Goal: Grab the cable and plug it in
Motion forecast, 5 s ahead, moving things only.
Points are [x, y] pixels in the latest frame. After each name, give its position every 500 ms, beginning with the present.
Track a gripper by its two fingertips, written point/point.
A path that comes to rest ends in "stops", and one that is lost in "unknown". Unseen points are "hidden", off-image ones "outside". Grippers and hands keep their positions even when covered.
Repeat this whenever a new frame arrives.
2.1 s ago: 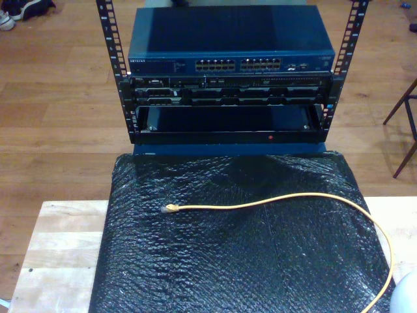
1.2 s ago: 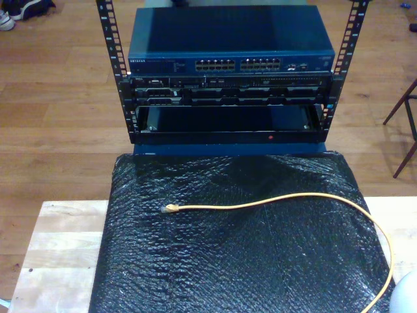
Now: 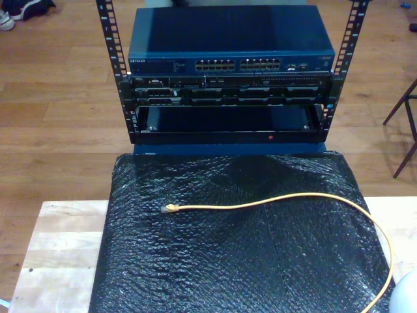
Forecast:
robot's left gripper: outside outside outside outside outside outside [20, 310]/outside [38, 297]/outside [40, 295]/outside [48, 284]/outside [49, 286]/outside
robot's right gripper: outside outside outside outside outside outside outside outside outside [395, 178]/[395, 138] [344, 163]/[347, 126]

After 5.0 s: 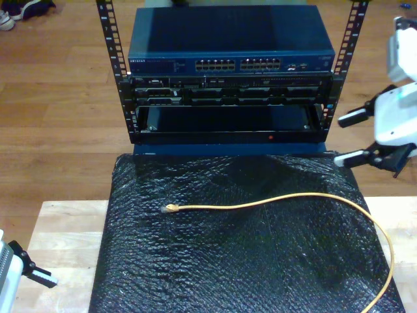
robot's right gripper: [346, 163]/[349, 126] [299, 172]/[301, 135] [246, 189]/[247, 154] [207, 204]/[206, 170] [194, 213]/[193, 180] [183, 222]/[181, 189] [181, 221]/[179, 189] [187, 216]/[186, 189] [184, 216]/[182, 195] [184, 213]/[183, 200] [183, 211]/[182, 202]

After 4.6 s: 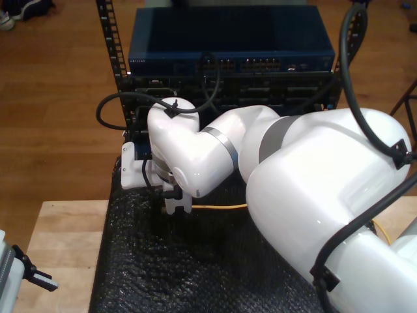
yellow ethernet cable: [313, 194] [313, 194] [313, 194] [314, 191] [326, 193] [334, 200] [340, 208] [338, 212] [332, 217] [328, 218] [327, 219]
robot's left gripper: [50, 289]/outside [50, 289]/outside [50, 288]/outside [50, 288]/outside [58, 285]/outside [130, 264]/[118, 306] [195, 242]/[185, 281] [214, 197]/[211, 234] [215, 183]/[212, 220] [210, 168]/[209, 206] [212, 171]/[210, 208]
robot's right gripper: [184, 212]/[183, 200] [184, 210]/[183, 201] [184, 208]/[184, 203] [184, 195]/[184, 190] [214, 186]/[214, 181] [251, 188]/[251, 183] [265, 187]/[264, 182] [261, 187]/[261, 182] [253, 191]/[253, 186] [246, 191]/[246, 185] [246, 189]/[246, 184]

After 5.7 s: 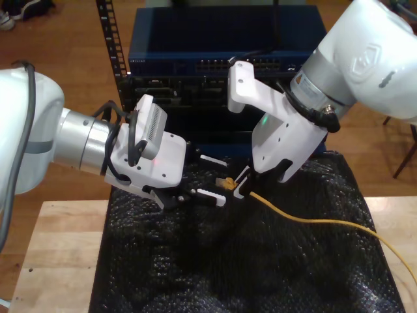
yellow ethernet cable: [326, 221] [326, 222] [326, 222] [326, 222] [326, 223] [326, 226] [326, 230] [323, 223] [317, 213] [314, 211] [312, 209]
robot's left gripper: [220, 170]/[218, 200] [221, 176]/[220, 196] [222, 173]/[221, 190] [223, 175]/[222, 188] [224, 182]/[224, 186] [225, 184]/[224, 188] [228, 188]/[227, 192] [202, 178]/[202, 182] [192, 154]/[191, 157] [193, 157]/[191, 159] [189, 152]/[186, 154]
robot's right gripper: [243, 192]/[243, 187] [242, 192]/[242, 187] [245, 189]/[245, 184] [245, 188]/[245, 183] [245, 188]/[244, 183] [246, 191]/[246, 175] [250, 192]/[244, 152] [258, 181]/[247, 135] [256, 166]/[243, 112] [240, 169]/[226, 113] [219, 167]/[205, 109]

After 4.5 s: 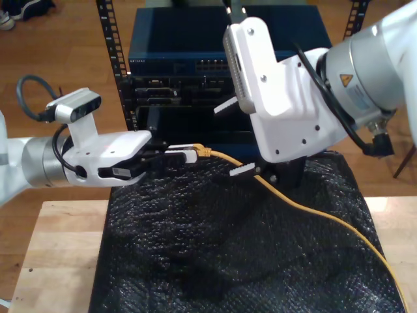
yellow ethernet cable: [314, 211] [312, 209] [305, 206] [297, 210] [295, 212] [292, 212] [294, 209] [297, 204] [299, 200] [301, 196] [303, 193]
robot's left gripper: [193, 157]/[191, 159] [189, 152]/[186, 154] [183, 143]/[180, 145] [179, 146]/[175, 147] stops
robot's right gripper: [240, 169]/[226, 113] [219, 167]/[205, 109] [217, 164]/[205, 104] [215, 163]/[202, 105] [202, 162]/[192, 123] [200, 153]/[193, 122] [199, 147]/[194, 124] [197, 144]/[194, 125] [197, 142]/[194, 126] [195, 140]/[193, 128] [195, 136]/[194, 127]

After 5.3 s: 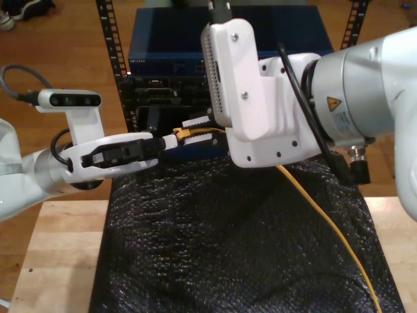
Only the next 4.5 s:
yellow ethernet cable: [304, 192] [303, 193] [301, 194] [301, 194] [302, 194] [300, 195] [320, 187] [349, 183] [380, 194] [368, 192]
robot's left gripper: [177, 147]/[172, 148] [177, 147]/[172, 148] [178, 147]/[173, 148] [178, 147]/[173, 148] [181, 148]/[165, 149] [186, 147]/[156, 149] [190, 146]/[158, 148] [157, 121]/[136, 126] [129, 155]/[119, 167] [77, 198]/[66, 226]
robot's right gripper: [195, 136]/[194, 127] [195, 136]/[193, 127] [194, 138]/[192, 126] [194, 136]/[193, 128] [194, 137]/[192, 129] [192, 136]/[191, 129] [217, 119]/[217, 111] [270, 115]/[271, 109] [319, 149]/[320, 144] [325, 175]/[326, 170]

